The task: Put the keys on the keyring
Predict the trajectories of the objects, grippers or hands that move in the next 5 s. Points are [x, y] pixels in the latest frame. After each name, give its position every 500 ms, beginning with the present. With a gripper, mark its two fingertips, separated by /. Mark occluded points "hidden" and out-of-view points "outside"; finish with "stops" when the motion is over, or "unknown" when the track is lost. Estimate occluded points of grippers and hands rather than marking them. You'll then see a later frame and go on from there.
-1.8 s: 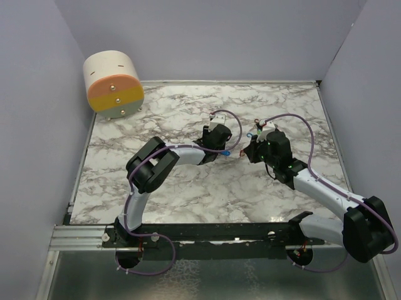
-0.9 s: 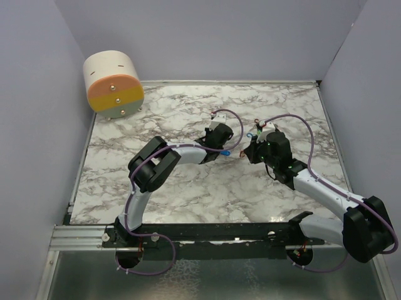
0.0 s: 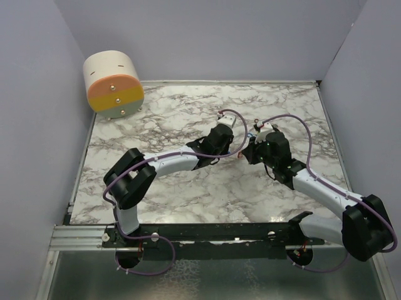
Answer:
robot's left gripper: [226, 144]/[226, 144] [231, 149]/[231, 149] [234, 150]/[234, 150] [235, 150]/[235, 150] [235, 151]/[235, 151] [235, 152]/[235, 152] [236, 151]/[236, 152] [236, 151]/[236, 151] [237, 150]/[237, 150] [235, 148]/[235, 148] [234, 146]/[234, 147]

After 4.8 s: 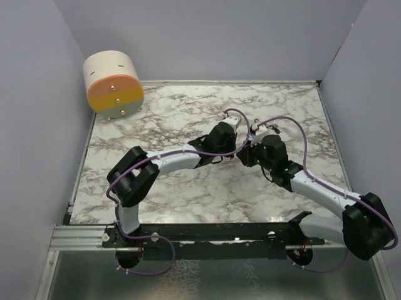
red-tagged key: [234, 156] [236, 154] [246, 146] [250, 148] [248, 150] hidden hidden hidden hidden [257, 149] hidden
robot's left gripper: [234, 147]/[234, 147] [234, 146]/[234, 146] [243, 139]/[246, 140] [243, 136]/[254, 140] [239, 141]/[250, 143] [243, 137]/[253, 139] [245, 136]/[255, 138] [247, 136]/[257, 138] [249, 136]/[258, 138] [248, 135]/[257, 136] [228, 142]/[238, 143]
robot's right gripper: [236, 154]/[239, 153] [244, 149]/[251, 147] [253, 145]/[262, 144] [254, 145]/[263, 144] [249, 149]/[260, 149] [248, 147]/[258, 148] [248, 145]/[259, 146] [249, 144]/[259, 143] [254, 142]/[254, 142] [254, 142]/[255, 142] [259, 143]/[260, 143]

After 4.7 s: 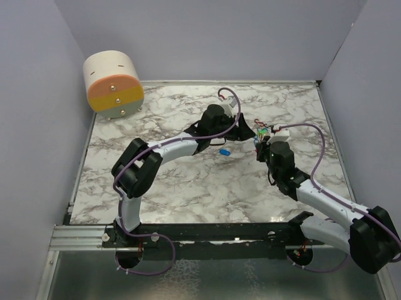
red-tagged key: [257, 149] hidden hidden [244, 143] [242, 145] hidden hidden hidden hidden hidden hidden
orange keyring clip: [259, 139] hidden hidden hidden [243, 139] hidden hidden hidden hidden hidden hidden
robot's left gripper: [245, 132]/[254, 133] [224, 144]/[233, 144] [210, 137]/[220, 138] [207, 137]/[220, 138] [204, 138]/[218, 138] [200, 139]/[215, 139] [194, 139]/[209, 138] [189, 140]/[203, 139] stops
robot's right gripper: [258, 143]/[259, 144] [255, 141]/[256, 141] [244, 137]/[244, 137] [243, 137]/[247, 137] [246, 132]/[255, 133] [232, 145]/[241, 144] [221, 150]/[229, 148] [217, 147]/[225, 146] [216, 149]/[223, 148] [222, 149]/[222, 149] [227, 149]/[229, 148]

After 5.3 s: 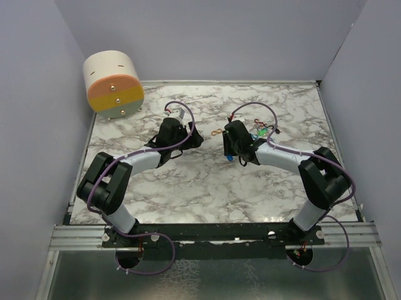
blue-tagged key: [229, 157] [229, 157] [229, 157] [228, 156] [226, 154] hidden hidden [239, 148] stops
robot's left gripper: [188, 140]/[202, 139] [188, 140]/[202, 139] [188, 140]/[202, 139] [188, 140]/[202, 139] [188, 140]/[202, 139] [189, 141]/[203, 139] [197, 132]/[212, 133] [207, 129]/[220, 135] [211, 128]/[221, 135] stops
robot's right gripper: [225, 149]/[233, 148] [225, 146]/[232, 145] [226, 149]/[232, 148] [227, 151]/[230, 150] [228, 151]/[229, 151] [232, 146]/[232, 146] [237, 143]/[237, 143] stops

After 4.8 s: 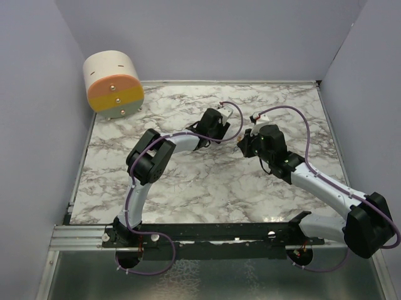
robot's left gripper: [213, 130]/[221, 135] [214, 131]/[220, 134] [216, 132]/[218, 133] [216, 132]/[218, 133] [214, 131]/[220, 135] [218, 131]/[218, 131] [217, 135]/[217, 135] [226, 144]/[226, 145] [230, 143]/[230, 143] [232, 147]/[233, 147] [234, 147]/[234, 147]

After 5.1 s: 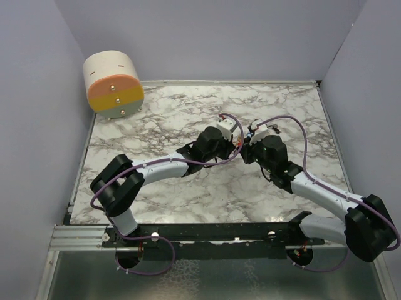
blue-tagged key: hidden hidden hidden hidden hidden [234, 151] [235, 154] hidden hidden [257, 144] [257, 144]
orange S-shaped clip: [236, 149] [236, 149] [236, 149] [235, 148] [234, 148] [233, 149] [234, 154] hidden hidden hidden [249, 152]
robot's left gripper: [234, 147]/[234, 147] [234, 146]/[234, 146] [233, 146]/[234, 146] [233, 144]/[233, 144] [231, 141]/[232, 142] [220, 133]/[228, 136] [198, 134]/[217, 136] [191, 132]/[211, 133] [188, 134]/[208, 136] [180, 141]/[200, 142] [172, 148]/[192, 149]
robot's right gripper: [237, 147]/[238, 147] [236, 148]/[236, 148] [234, 149]/[234, 149] [232, 150]/[233, 149] [232, 150]/[232, 149] [232, 151]/[232, 150] [235, 151]/[236, 151] [246, 147]/[247, 147] [249, 150]/[255, 150] [242, 152]/[261, 150] [222, 191]/[234, 178]

